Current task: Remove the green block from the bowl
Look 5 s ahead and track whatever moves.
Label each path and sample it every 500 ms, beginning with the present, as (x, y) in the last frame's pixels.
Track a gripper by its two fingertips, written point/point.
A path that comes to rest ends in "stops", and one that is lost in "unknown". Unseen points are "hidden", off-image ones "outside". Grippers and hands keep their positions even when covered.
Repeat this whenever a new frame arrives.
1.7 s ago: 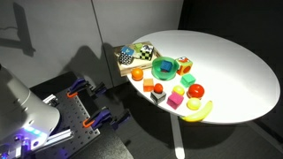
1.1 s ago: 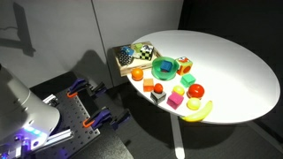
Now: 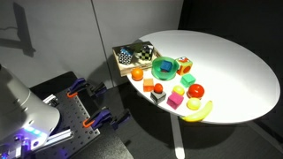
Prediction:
gripper: outside (159, 10)/(144, 6) (160, 10)/(145, 6) (161, 14)/(146, 10) (168, 25)/(154, 20) (172, 38)/(160, 33) (176, 48)/(163, 43) (178, 58)/(165, 52) (177, 62)/(164, 57) (173, 60)/(160, 55) (172, 60)/(159, 56)

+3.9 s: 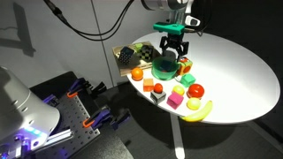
blue block: (166, 66) (166, 66) (166, 66) (166, 66) (166, 66) (166, 66) (166, 66) (166, 66) (167, 65) (168, 63) (170, 59)
gripper: (178, 62)/(164, 57) (173, 60)/(160, 55) (172, 60)/(159, 56) (171, 60)/(159, 56) (172, 61)/(160, 56) (174, 63)/(161, 59) (173, 65)/(161, 61) (173, 67)/(160, 62) (170, 69)/(163, 65) (171, 67)/(163, 65) (173, 61)/(165, 58)

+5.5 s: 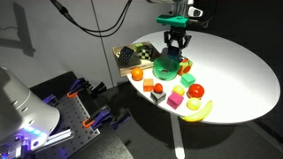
blue block: (173, 53) (181, 58) (186, 63) (185, 69) (185, 71) (187, 70) (189, 70) (190, 71) (193, 72) (202, 73) (207, 73)
gripper: (178, 55)/(169, 52) (187, 58)/(178, 55) (191, 66)/(182, 62) (189, 72)/(180, 68) (189, 75)/(179, 71) (192, 72)/(183, 68) (195, 71)/(186, 67) (196, 72)/(187, 68) (196, 73)/(186, 69) (199, 73)/(184, 67) (199, 71)/(184, 65)

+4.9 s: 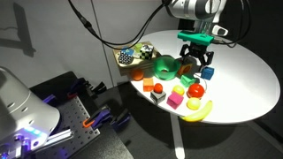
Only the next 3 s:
gripper: (199, 72)/(184, 65) (196, 65)/(181, 59) (188, 60)/(174, 53) (177, 57)/(165, 49) (168, 53)/(157, 46) (161, 47)/(151, 40) (155, 40)/(144, 33)

